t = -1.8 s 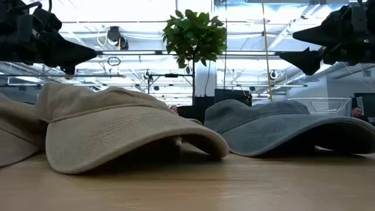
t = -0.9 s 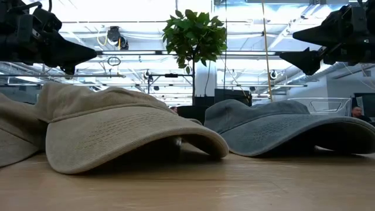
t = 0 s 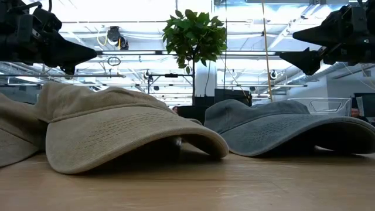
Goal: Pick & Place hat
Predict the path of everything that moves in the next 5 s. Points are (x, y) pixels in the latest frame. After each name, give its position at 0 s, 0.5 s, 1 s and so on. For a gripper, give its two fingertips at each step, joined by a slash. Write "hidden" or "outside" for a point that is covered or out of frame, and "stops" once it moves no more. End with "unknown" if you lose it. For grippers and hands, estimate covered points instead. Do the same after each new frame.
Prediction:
robot's right gripper: (290, 58)/(279, 73) (290, 58)/(279, 73) (290, 58)/(279, 73) (292, 40)/(281, 71) (304, 10)/(284, 47) (366, 48)/(361, 85) outside outside outside outside outside

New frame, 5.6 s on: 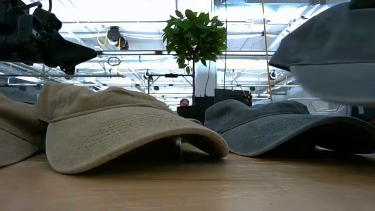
gray baseball cap: (350, 56) (342, 82) (341, 92) (341, 98) (345, 95) (342, 96) (341, 100) (341, 98) (340, 99) (343, 99) (340, 84)
robot's right gripper: (337, 26)/(335, 29) (330, 35)/(312, 64) (346, 77)/(340, 101) outside outside/(351, 69) (359, 57)/(335, 104) (347, 11)/(315, 67) (346, 3)/(313, 55) (340, 1)/(314, 47) (340, 35)/(328, 55) (328, 11)/(326, 13)

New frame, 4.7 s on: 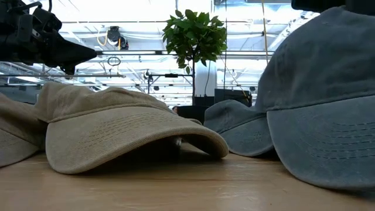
gray baseball cap: (345, 100) (337, 73) (334, 56) (333, 54) (341, 60) (350, 70) (333, 68) (308, 62) (304, 58) (306, 66) (301, 78)
robot's right gripper: (333, 35)/(330, 41) (321, 3)/(320, 5) (324, 10)/(324, 11) (325, 24)/(324, 24) (335, 31)/(335, 32) (342, 40)/(342, 40) (315, 43)/(315, 43) (289, 38)/(289, 38) (291, 38)/(291, 38) (298, 49)/(298, 48) (296, 58)/(295, 58)

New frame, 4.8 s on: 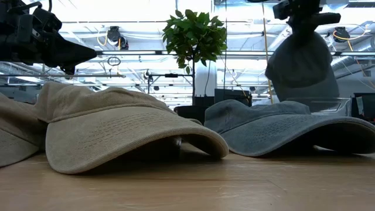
gray baseball cap: (302, 74) (299, 84) (301, 103) (300, 107) (298, 112) (297, 116) (297, 117) (295, 118) stops
robot's right gripper: (296, 54)/(296, 54) (299, 70)/(299, 70) (307, 88)/(305, 87) (299, 81)/(293, 75) (283, 66)/(280, 58) (298, 88)/(298, 88) (307, 110)/(307, 110) (313, 120)/(313, 120) (292, 107)/(292, 107) (294, 124)/(294, 124) (293, 108)/(293, 108)

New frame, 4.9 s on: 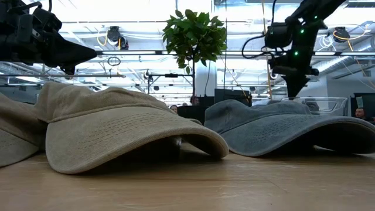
clear plastic bin: (301, 118) (301, 118) (301, 118) (305, 118) (309, 118) (312, 118) stops
robot's right gripper: (290, 105)/(290, 105) (302, 124)/(302, 124) (309, 136)/(309, 136) (305, 129)/(305, 129) (286, 100)/(286, 100) (264, 36)/(264, 36) (279, 27)/(279, 27) (281, 55)/(278, 55) (268, 38)/(259, 44) (274, 109)/(266, 109) (269, 103)/(256, 109)

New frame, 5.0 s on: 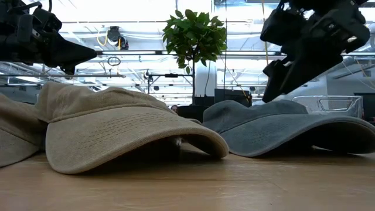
gray visor: (290, 128) (291, 129) (293, 130) (293, 129) (289, 112) (285, 83) (287, 75) (283, 66) (285, 60) (305, 67) (328, 78)
robot's right gripper: (269, 103)/(256, 109) (259, 129)/(250, 130) (261, 137)/(253, 138) (267, 141)/(267, 141) (270, 93)/(270, 93) (280, 58)/(280, 58) (282, 54)/(282, 54) (277, 46)/(277, 46) (286, 46)/(286, 46) (305, 47)/(305, 47) (335, 64)/(335, 64)

